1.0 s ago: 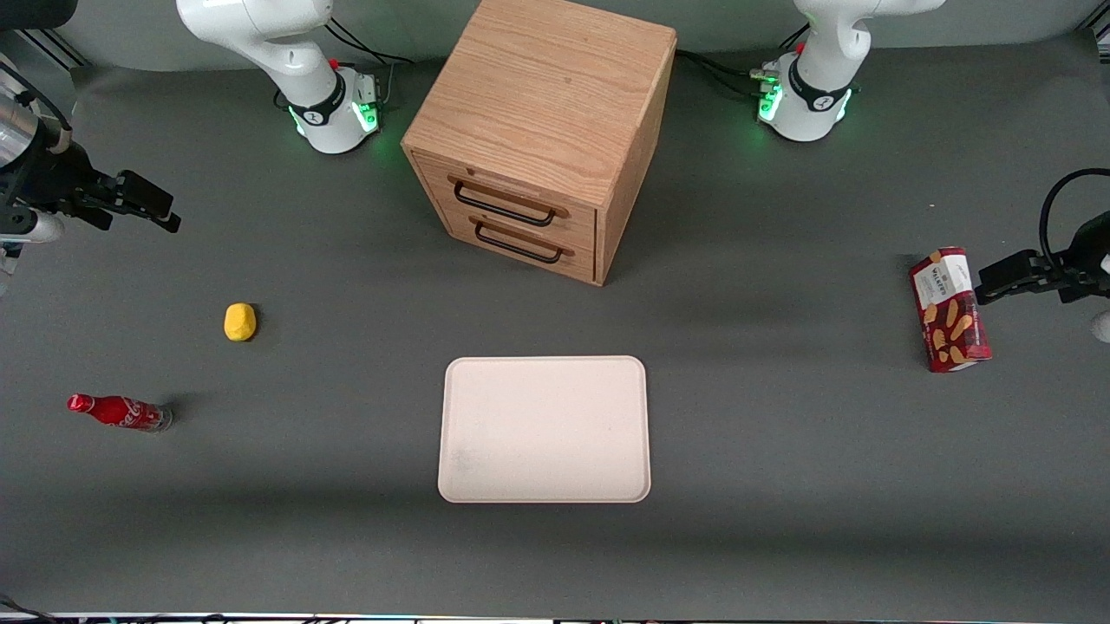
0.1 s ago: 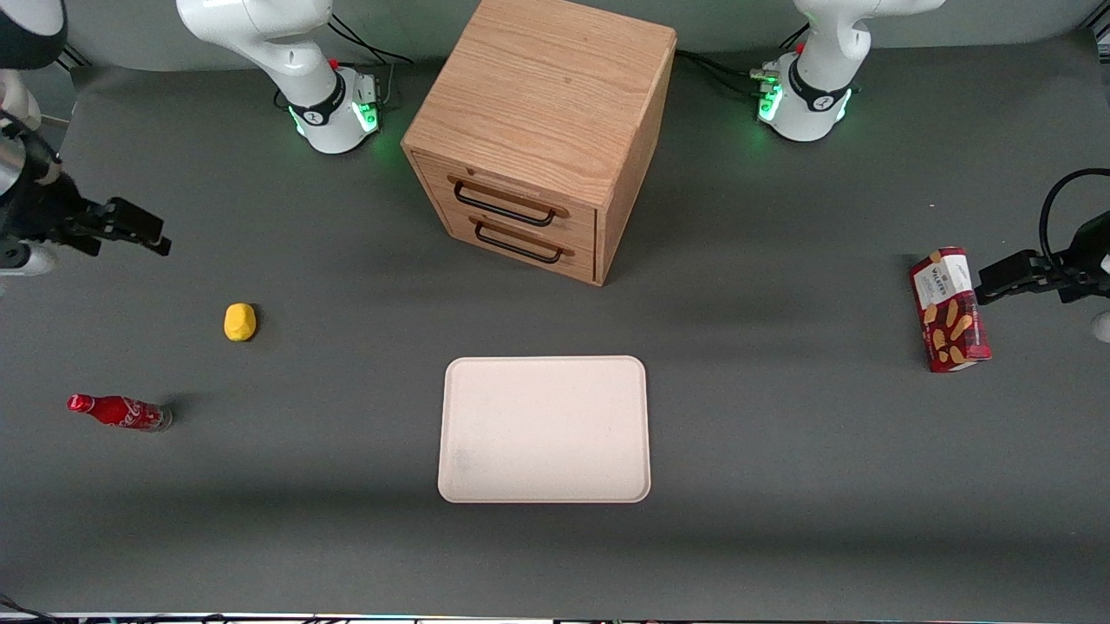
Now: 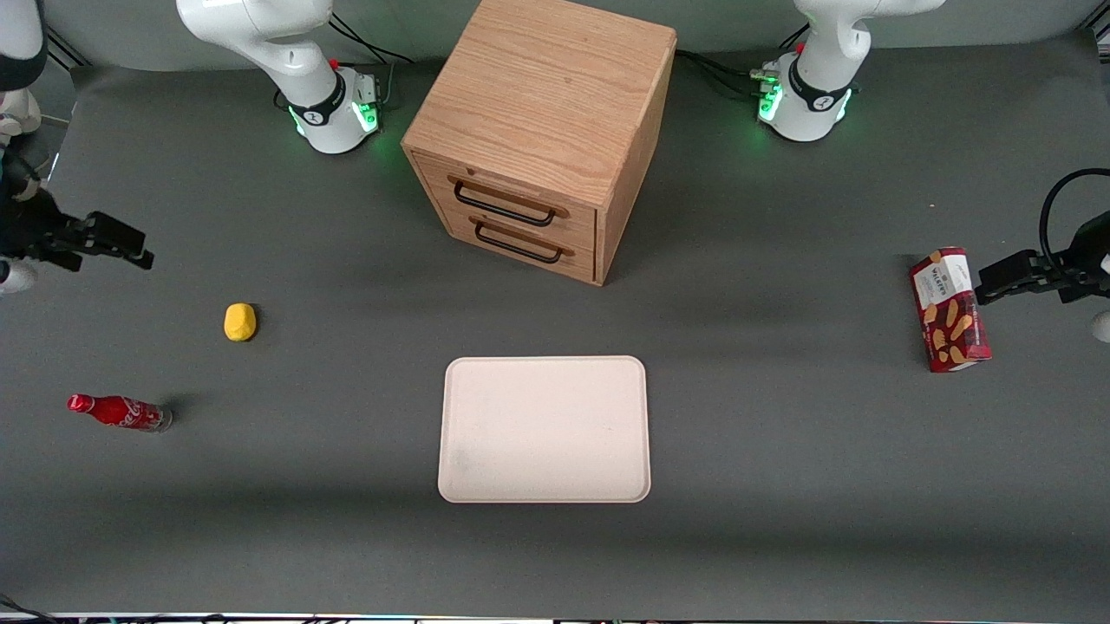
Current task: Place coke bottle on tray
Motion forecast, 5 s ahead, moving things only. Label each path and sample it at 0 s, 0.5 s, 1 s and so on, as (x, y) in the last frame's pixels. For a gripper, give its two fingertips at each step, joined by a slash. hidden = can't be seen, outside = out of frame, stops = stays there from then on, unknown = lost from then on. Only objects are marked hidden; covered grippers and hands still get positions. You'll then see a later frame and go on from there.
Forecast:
red coke bottle: (123, 413) (123, 413) (123, 413) (123, 413) (123, 413) (123, 413) (123, 413) (122, 414) (134, 411) (178, 391) (223, 370)
gripper: (85, 265)/(151, 263) (41, 318)/(110, 305) (9, 377)/(77, 353) (21, 406)/(80, 379) (48, 414)/(102, 391) (56, 413)/(108, 392) (74, 410)/(108, 396) (85, 408)/(102, 401) (76, 409)/(94, 400) (52, 385)/(75, 376) (163, 353)/(188, 346)

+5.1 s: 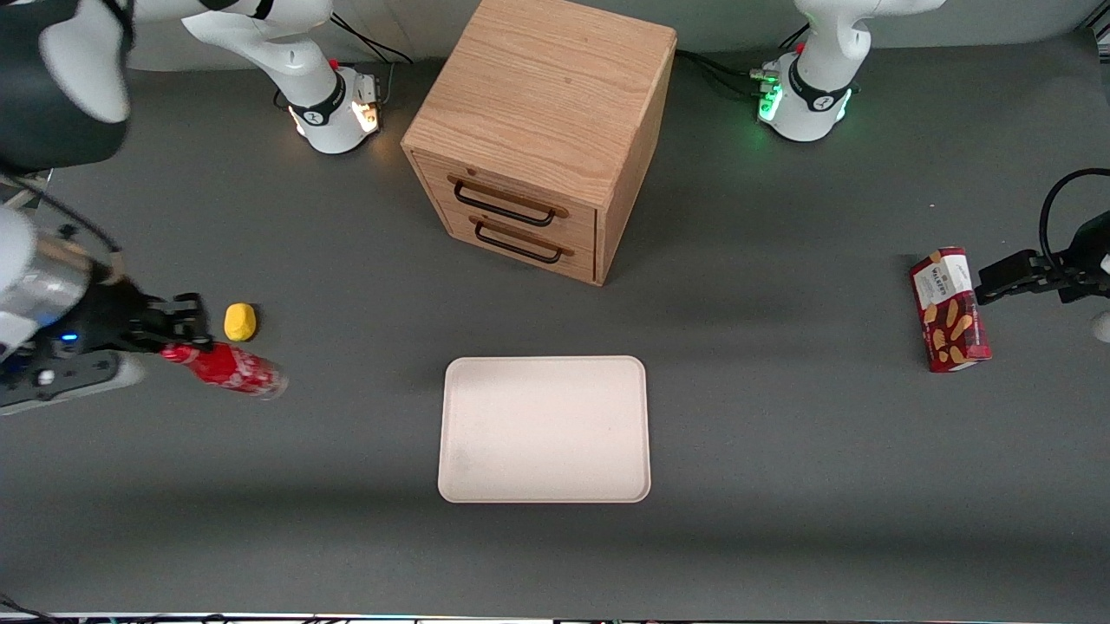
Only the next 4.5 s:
red coke bottle: (229, 367) (340, 388) (397, 420) (430, 439) (448, 451) stops
gripper: (187, 352)/(212, 346) (310, 370)/(333, 367) (370, 409)/(390, 405) (404, 428)/(423, 425) (425, 442)/(443, 439) (420, 447)/(456, 441) (403, 453)/(458, 444) (304, 401)/(366, 398) (179, 274)/(239, 276) (139, 229)/(198, 235)

